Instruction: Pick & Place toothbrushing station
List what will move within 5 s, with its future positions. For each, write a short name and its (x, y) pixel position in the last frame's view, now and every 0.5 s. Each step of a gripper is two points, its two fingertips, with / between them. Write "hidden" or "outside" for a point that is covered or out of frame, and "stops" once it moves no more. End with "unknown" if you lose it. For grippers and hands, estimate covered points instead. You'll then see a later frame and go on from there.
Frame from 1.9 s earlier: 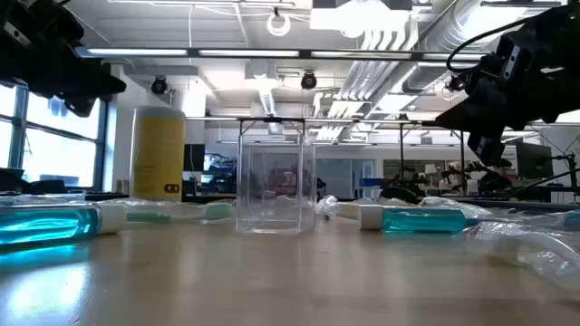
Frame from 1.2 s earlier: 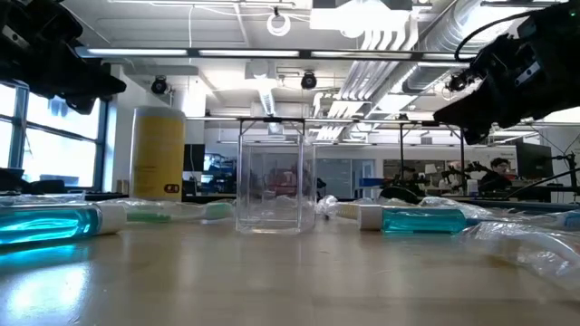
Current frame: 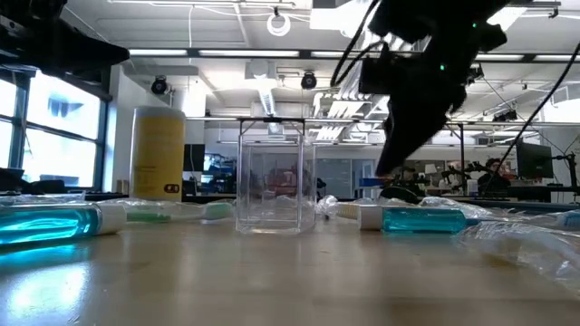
wrapped pink toothbrush: (397, 213) (397, 213) (397, 213) (397, 211) (355, 89) (287, 57) (269, 92) (277, 134) (279, 151) (276, 153) (274, 153)
robot's left gripper: (128, 55)/(128, 55) (123, 66)/(123, 66) (120, 71)/(120, 71) (130, 67)/(130, 67) (137, 55)/(137, 55) (137, 56)/(137, 56) (136, 62)/(136, 62) (135, 57)/(135, 57) (134, 56)/(134, 56) (132, 66)/(132, 66) (121, 57)/(103, 44)
robot's right gripper: (381, 177)/(379, 179) (394, 214)/(389, 212) (392, 242)/(386, 237) (378, 214)/(378, 214) (322, 61)/(322, 61) (277, 25)/(277, 25) (261, 64)/(261, 64) (257, 109)/(258, 109) (263, 120)/(264, 121) (263, 122)/(264, 128) (269, 87)/(273, 95)

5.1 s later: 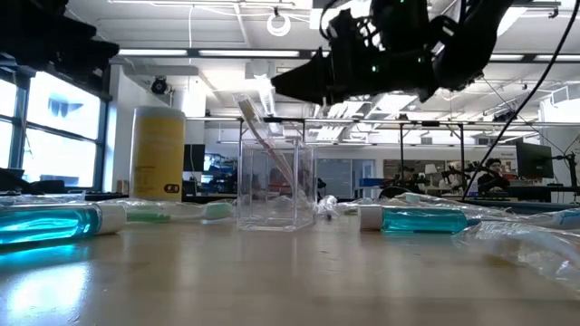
small blue mouthwash bottle: (56, 223) (56, 223) (56, 223) (56, 223) (56, 223) (56, 223) (55, 223) (53, 223) (53, 210) (102, 154) (218, 60)
robot's left gripper: (117, 49)/(94, 32) (134, 40)/(110, 16) (134, 92)/(136, 68) (103, 128)/(124, 111) (84, 185)/(111, 176) (86, 193)/(114, 187) (82, 222)/(108, 220) (72, 239)/(90, 239) (80, 239)/(91, 239) (133, 95)/(139, 91) outside
robot's right gripper: (272, 80)/(277, 88) (276, 65)/(282, 72) (281, 78)/(291, 75) (288, 73)/(298, 62) (289, 66)/(298, 53) (289, 67)/(297, 54) (290, 72)/(298, 58) (291, 79)/(297, 64) (296, 91)/(301, 74) (314, 90)/(321, 67) (332, 76)/(342, 54)

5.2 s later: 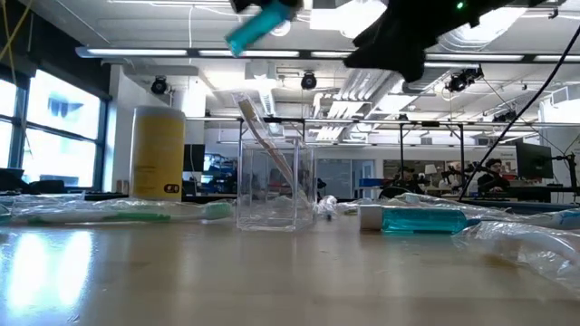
small blue mouthwash bottle: (264, 23) (296, 70) (306, 99) (301, 115) (306, 126) (313, 135) (314, 146) (308, 159) (295, 178) stops
robot's left gripper: (294, 21)/(296, 13) (330, 58)/(331, 51) (318, 84)/(318, 79) (316, 95)/(316, 91) (316, 98)/(316, 94) (324, 102)/(325, 99) (331, 122)/(333, 119) (329, 126)/(333, 119) (330, 126)/(333, 118) (324, 91)/(327, 79) (312, 54)/(311, 39)
robot's right gripper: (346, 63)/(355, 45) (380, 51)/(375, 52) (380, 49)/(376, 52) (379, 46)/(374, 50) (379, 44)/(374, 48) (379, 43)/(373, 47) (380, 45)/(373, 48) (379, 44)/(373, 47) (379, 44)/(373, 47) (380, 47)/(374, 49) (352, 51)/(355, 49)

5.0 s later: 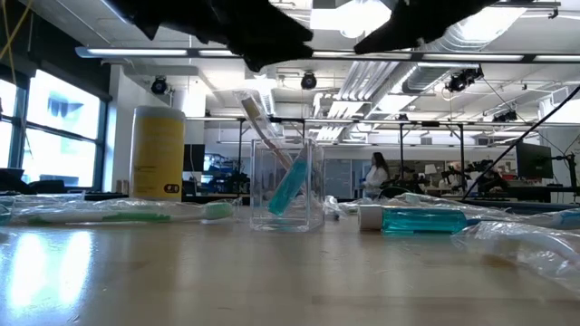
wrapped grey-blue toothbrush: (446, 204) (446, 204) (446, 204) (446, 204) (446, 204) (446, 203) (435, 178) (369, 94) (314, 70) (295, 100) (292, 125)
robot's left gripper: (312, 54)/(311, 39) (248, 47)/(248, 38) (235, 68)/(236, 58) (254, 92)/(255, 88) (251, 96)/(254, 94) (247, 99)/(246, 86) (223, 103)/(215, 92) (202, 82)/(192, 68) (214, 62)/(207, 55) (204, 70)/(197, 58) (210, 67)/(204, 59)
robot's right gripper: (352, 51)/(355, 49) (350, 92)/(353, 96) (381, 131)/(386, 131) (415, 154)/(430, 152) (420, 201)/(435, 195) (428, 209)/(433, 207) (418, 178)/(419, 178) (334, 46)/(334, 47) (290, 40)/(290, 41) (282, 61)/(282, 61) (274, 88)/(274, 89)

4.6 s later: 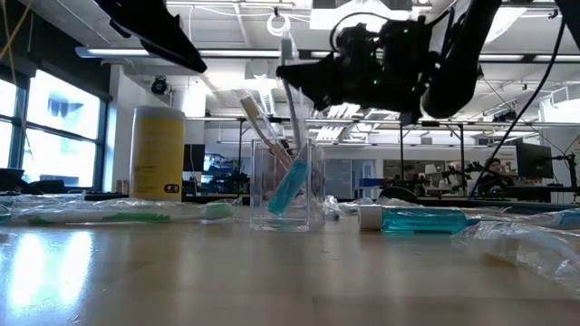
wrapped grey-blue toothbrush: (293, 104) (292, 130) (293, 146) (294, 146) (286, 148) stops
wrapped green toothbrush: (130, 214) (130, 214) (130, 214) (130, 214) (130, 214) (130, 214) (130, 214) (129, 214) (127, 214) (127, 213) (145, 110)
robot's left gripper: (207, 70)/(200, 60) (210, 68)/(204, 61) (214, 65)/(212, 60) (216, 63)/(214, 56) (197, 84)/(193, 75) (185, 161)/(180, 164) (198, 194)/(191, 191) (197, 209)/(192, 209) (172, 232)/(169, 239) (168, 229)/(167, 230) (196, 104)/(196, 104)
robot's right gripper: (278, 72)/(278, 72) (275, 95)/(275, 96) (276, 117)/(275, 118) (277, 115)/(275, 120) (286, 83)/(281, 93) (302, 49)/(291, 62) (304, 47)/(291, 61) (320, 29)/(297, 47) outside/(322, 12) (344, 20)/(322, 35) (325, 40)/(316, 48)

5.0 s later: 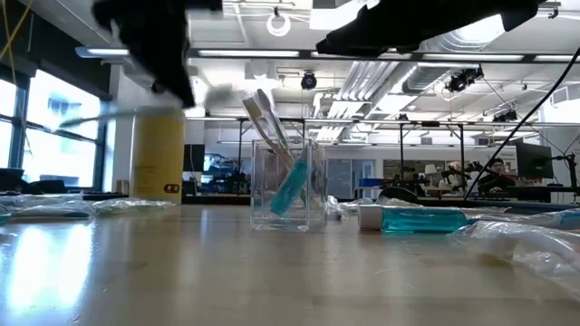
wrapped green toothbrush: (145, 110) (237, 11) (259, 12) (286, 18) (294, 21) (299, 27) (316, 45) (325, 94) (316, 139) stops
robot's left gripper: (196, 104)/(196, 104) outside outside outside outside outside outside (301, 23)/(307, 12) (287, 47)/(292, 37) (277, 64)/(281, 56) (264, 82)/(266, 76)
robot's right gripper: (325, 40)/(316, 48) outside outside outside outside outside outside (307, 60)/(307, 62) (301, 91)/(301, 92) (298, 83)/(301, 90) (327, 16)/(325, 31)

